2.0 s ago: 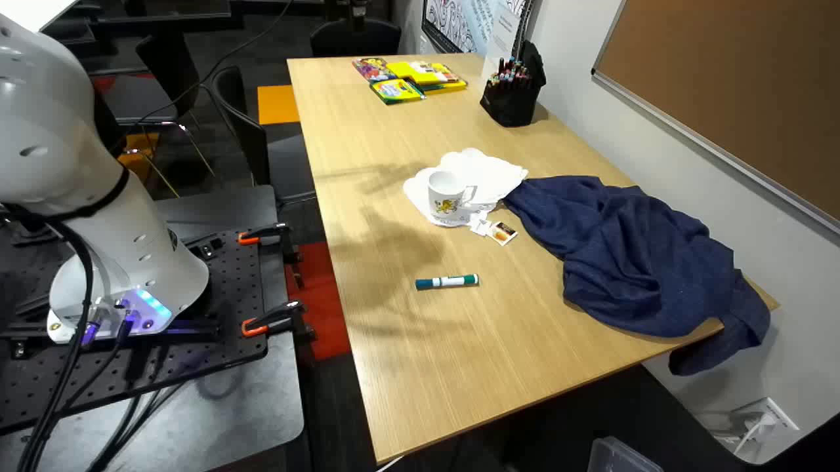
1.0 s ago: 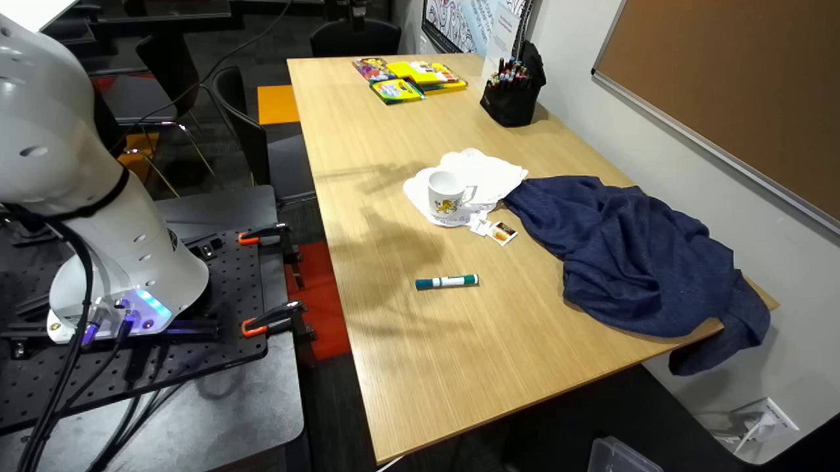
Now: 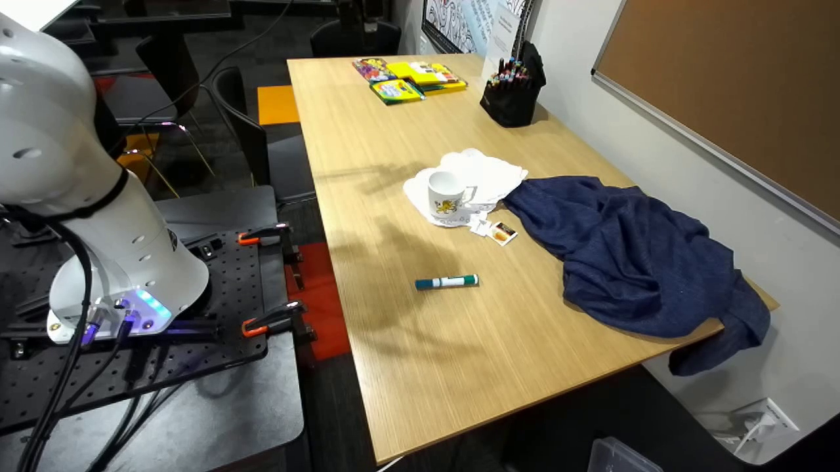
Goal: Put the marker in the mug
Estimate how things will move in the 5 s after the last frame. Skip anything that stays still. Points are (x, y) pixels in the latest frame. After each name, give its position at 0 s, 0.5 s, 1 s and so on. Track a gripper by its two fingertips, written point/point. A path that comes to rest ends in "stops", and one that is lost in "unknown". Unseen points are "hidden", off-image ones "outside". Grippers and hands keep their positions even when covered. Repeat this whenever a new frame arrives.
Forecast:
gripper: (371, 46)/(349, 32) (401, 89)/(389, 68) (419, 134)/(417, 107) (429, 177)/(431, 149) (437, 215)/(436, 187) (442, 247)/(437, 216) (435, 281)/(428, 249) (437, 281)/(431, 250) (446, 274)/(439, 244) (451, 284)/(444, 254) (456, 288)/(452, 266)

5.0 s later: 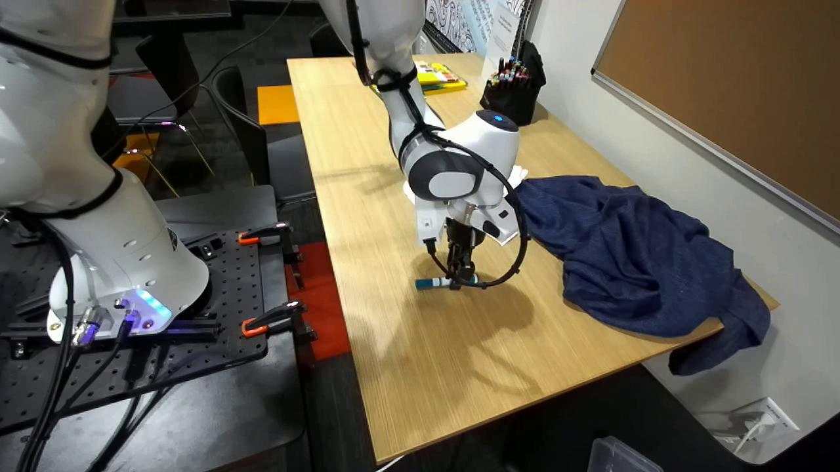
green and white marker: (446, 282) (449, 277) (449, 260) (450, 241) (450, 221) (447, 194) (445, 170) (448, 168) (457, 159) (465, 139) (469, 127)
gripper: (456, 288)/(452, 266) (461, 282)/(460, 275) (466, 279)/(465, 272) (475, 256)/(473, 249) (467, 225)/(464, 218) (466, 186)/(462, 179) (463, 175)/(459, 169) (466, 172)/(462, 166) (480, 160)/(475, 153) (484, 134)/(478, 128) (486, 112)/(478, 107)

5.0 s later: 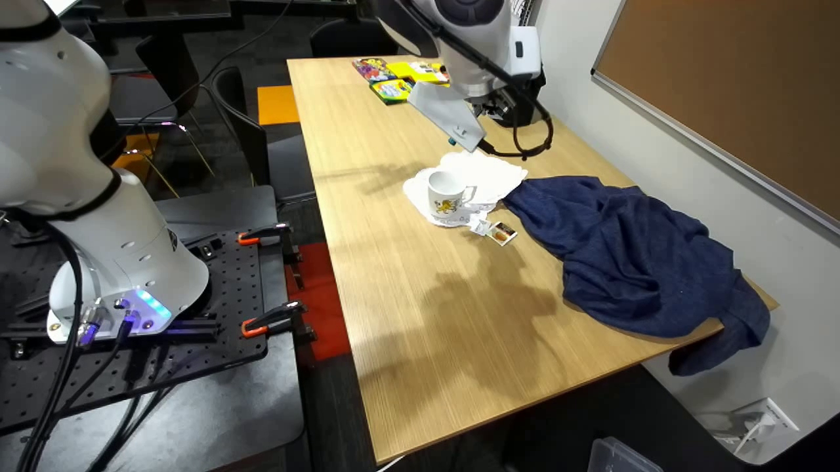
gripper: (486, 112)/(478, 107) (469, 121)/(461, 116) (469, 119)/(461, 114) (461, 110)/(452, 106) (462, 119)/(454, 115) (463, 129)/(454, 126) (459, 141)/(451, 138) (457, 153)/(449, 149) (467, 160)/(444, 149) (474, 163)/(440, 147) (487, 149)/(451, 133)

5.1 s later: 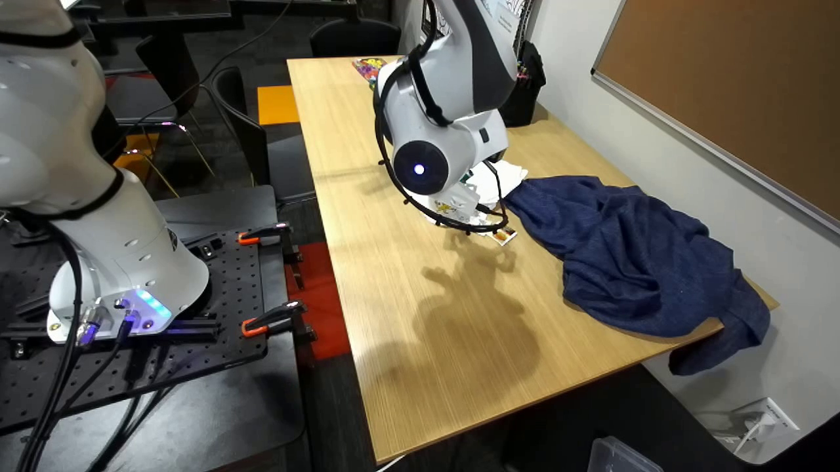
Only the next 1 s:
gripper: (491, 146)/(453, 130) (503, 110)/(460, 98) (494, 92)/(448, 82)

